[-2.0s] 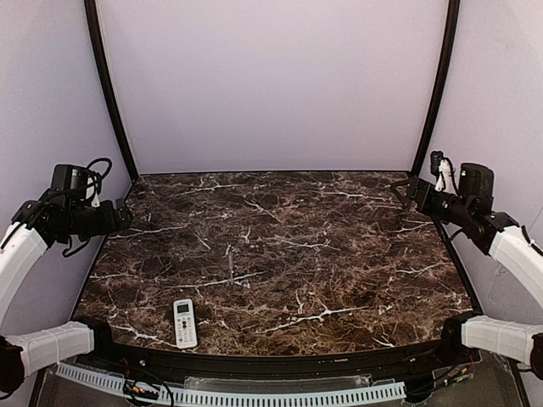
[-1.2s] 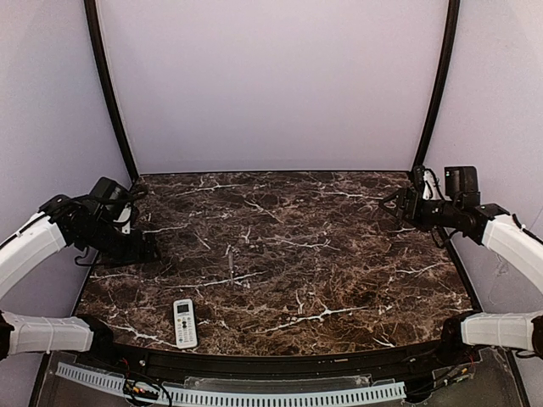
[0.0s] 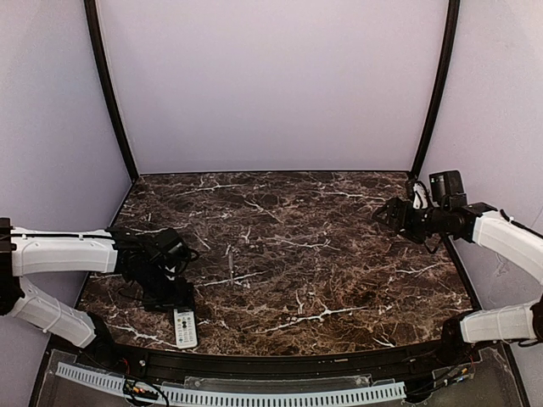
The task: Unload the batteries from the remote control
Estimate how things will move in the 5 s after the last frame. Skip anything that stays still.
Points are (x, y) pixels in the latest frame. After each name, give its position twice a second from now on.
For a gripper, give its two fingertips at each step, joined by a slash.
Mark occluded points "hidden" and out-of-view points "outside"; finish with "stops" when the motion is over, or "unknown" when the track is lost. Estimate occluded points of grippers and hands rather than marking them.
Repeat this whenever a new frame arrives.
white remote control: (185, 323) (184, 323) (189, 312) (199, 286) (207, 254) (239, 232) (265, 210) (263, 187) (258, 178) (253, 181) (252, 186)
robot's left gripper: (167, 310)/(195, 308) (173, 316)/(196, 315) (182, 308)/(200, 307) (195, 273)/(213, 272) (204, 236)/(220, 239) (242, 213)/(252, 218) (266, 188)/(269, 193) (262, 167)/(262, 171) (256, 159)/(255, 163) (253, 158)/(251, 163) (240, 168)/(243, 171)
robot's right gripper: (373, 216)/(395, 229) (372, 220)/(394, 233) (372, 221)/(395, 233) (369, 215)/(389, 228) (356, 212)/(371, 223) (322, 223)/(329, 223) (283, 238)/(285, 222) (267, 230)/(268, 208) (263, 214)/(263, 195) (259, 203)/(259, 193) (255, 215)/(261, 204)

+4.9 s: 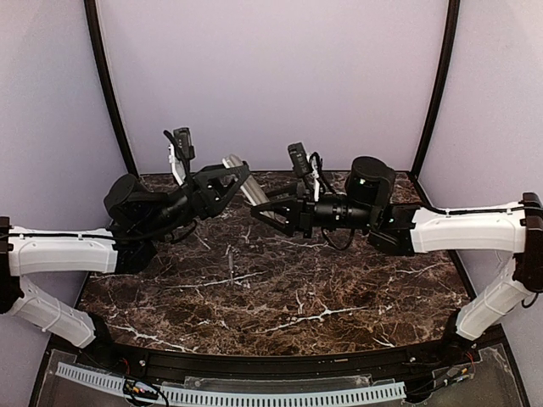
white remote control: (248, 184) (272, 194) (285, 202) (286, 213) (278, 224) (271, 232) (268, 235) (269, 234) (269, 235) (268, 238) (252, 235)
grey battery cover: hidden (297, 206) (300, 210) (302, 218) (294, 228) (287, 235) (284, 238) (285, 237) (285, 239) (284, 242) (268, 238)
robot's left gripper: (246, 164)/(247, 169) (210, 187)/(222, 184) (212, 202)/(226, 192) (232, 219)/(243, 207) (243, 228)/(252, 216) (254, 233)/(261, 223) (257, 236)/(263, 227) (259, 237)/(264, 230) (260, 236)/(263, 233) (259, 239)/(262, 236) (242, 236)/(246, 235)
robot's right gripper: (252, 210)/(256, 200) (281, 219)/(289, 202) (295, 227)/(301, 205) (297, 235)/(301, 211) (289, 244)/(293, 220) (286, 249)/(289, 224) (282, 252)/(285, 228) (282, 251)/(285, 227) (282, 250)/(286, 226) (282, 253)/(287, 229) (285, 246)/(305, 210)

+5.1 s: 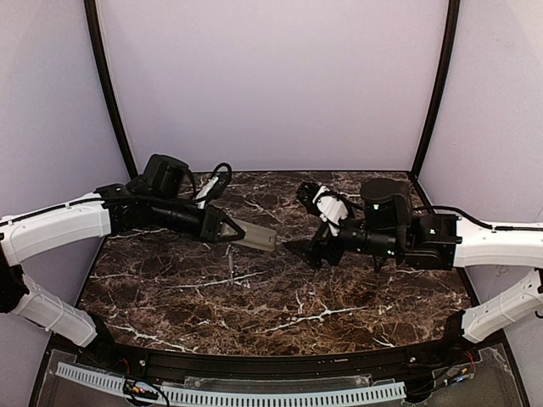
white remote control: (246, 234) (231, 222) (237, 218) (245, 216) (238, 204) (234, 199) (232, 196) stops
grey battery cover: (261, 237) (246, 225) (251, 221) (260, 218) (253, 204) (250, 198) (247, 195) stops
robot's left gripper: (239, 235)/(243, 235) (214, 217)/(219, 217) (237, 204)/(240, 203) (238, 220)/(241, 219) (231, 206)/(234, 205) (228, 201)/(231, 199) stops
robot's right gripper: (286, 244)/(308, 209) (291, 238)/(318, 214) (303, 223)/(326, 221) (294, 220)/(311, 221) (255, 202)/(274, 206) (246, 187)/(267, 193) (240, 187)/(262, 193) stops

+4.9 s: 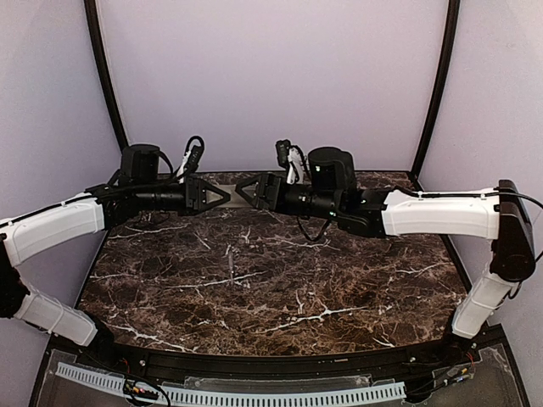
robot's right gripper: (238, 188)/(260, 193) (235, 187)/(257, 192) (234, 185)/(256, 191) (237, 182)/(254, 189) (237, 182)/(251, 189) (237, 184)/(251, 190) (239, 183)/(250, 191) (240, 187)/(250, 194) stops

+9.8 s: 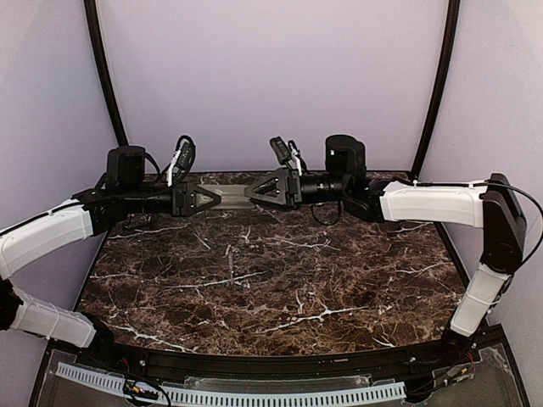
white remote control: (225, 197) (225, 196) (228, 202) (231, 206) (235, 212) (247, 226) (258, 239) (265, 263) (277, 282) (282, 292) (283, 299)
grey battery cover: (240, 196) (240, 195) (262, 269) (316, 342) (339, 362) stops
robot's left gripper: (218, 200)/(220, 200) (218, 199)/(221, 199) (224, 208)/(228, 209) (224, 207)/(228, 207) (225, 209)/(228, 209) (226, 210)/(230, 210) (249, 239)/(253, 239) (258, 265)/(261, 264) (270, 286)/(274, 285) (275, 297)/(279, 295) (275, 302)/(280, 300)
robot's right gripper: (244, 194)/(250, 200) (244, 193)/(250, 199) (237, 195)/(239, 199) (237, 195)/(241, 199) (252, 198)/(261, 200) (278, 200)/(293, 200) (297, 206)/(317, 204) (316, 208)/(340, 208) (320, 213)/(346, 214) stops

